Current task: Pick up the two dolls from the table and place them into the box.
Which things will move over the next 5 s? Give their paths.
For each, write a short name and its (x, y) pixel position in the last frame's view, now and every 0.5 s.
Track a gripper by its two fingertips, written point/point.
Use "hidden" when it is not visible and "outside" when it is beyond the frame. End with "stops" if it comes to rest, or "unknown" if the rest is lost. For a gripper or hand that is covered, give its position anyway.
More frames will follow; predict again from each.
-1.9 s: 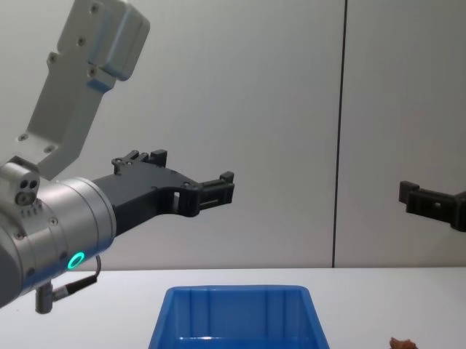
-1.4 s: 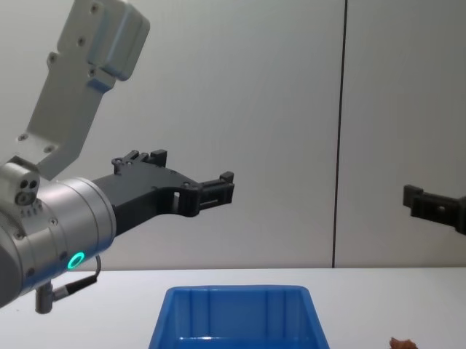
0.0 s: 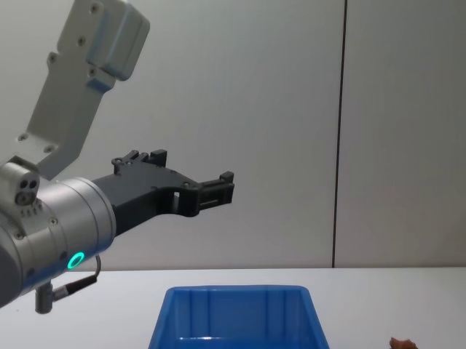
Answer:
pink toy pig: hidden hidden hidden (460, 294) (429, 266) (350, 265) (282, 341) hidden hidden hidden hidden
robot's right gripper: outside outside outside outside (431, 291)/(452, 282) (338, 279)/(357, 268) (270, 309)/(300, 289) (275, 314)/(326, 283) (348, 337)/(399, 309) outside outside

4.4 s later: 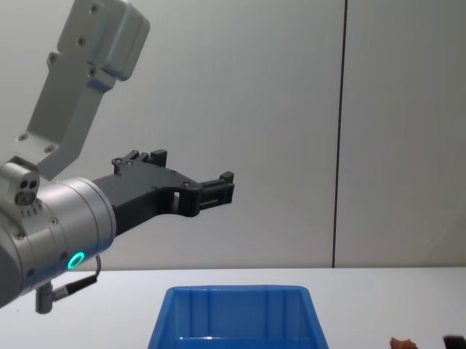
brown toy lion: (403, 345) (402, 344) (396, 341) (390, 336) (358, 283) (296, 317) hidden hidden hidden hidden hidden
robot's left gripper: (162, 156)/(224, 178) (162, 156)/(224, 178) (162, 156)/(224, 178) (162, 156)/(224, 178) (162, 156)/(224, 178) (162, 156)/(224, 178) (162, 156)/(224, 178) (162, 156)/(224, 178) (156, 160)/(218, 182) (100, 196)/(167, 220) (30, 275)/(103, 297)
robot's right gripper: outside outside outside outside (373, 309)/(388, 301) (298, 283)/(316, 272) (266, 301)/(307, 275) (315, 292)/(364, 265) (359, 288)/(406, 263) (372, 286)/(419, 262) (376, 286)/(423, 262)

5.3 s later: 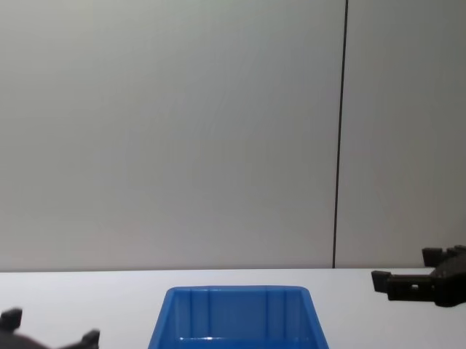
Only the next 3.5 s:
blue toy: hidden hidden hidden hidden hidden (101, 276) (172, 224) hidden
robot's left gripper: (17, 316)/(91, 337) outside outside outside outside (91, 267)/(112, 276) (173, 205)/(210, 220) (188, 184)/(245, 206)

